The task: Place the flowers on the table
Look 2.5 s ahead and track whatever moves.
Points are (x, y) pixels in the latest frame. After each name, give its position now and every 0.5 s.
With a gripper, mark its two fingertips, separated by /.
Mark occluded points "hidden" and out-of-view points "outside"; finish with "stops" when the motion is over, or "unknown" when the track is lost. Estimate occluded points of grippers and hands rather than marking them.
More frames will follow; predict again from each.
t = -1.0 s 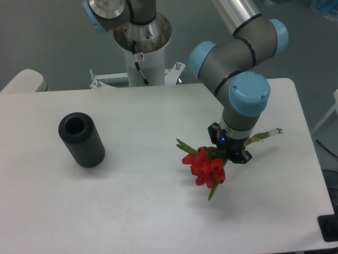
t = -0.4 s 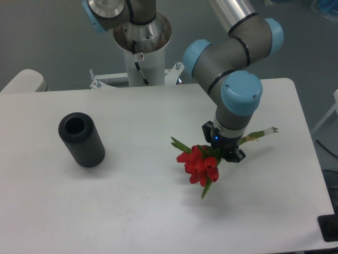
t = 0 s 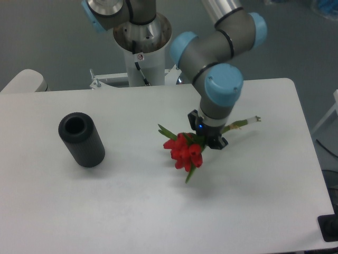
red tulip bouquet: (199, 143) (171, 130) (160, 135) (160, 144) stops
gripper: (202, 143)/(201, 142) (174, 125)/(173, 125) (165, 135)/(161, 132) (175, 142)/(153, 127) (187, 147)/(163, 132) (216, 156)/(195, 137)

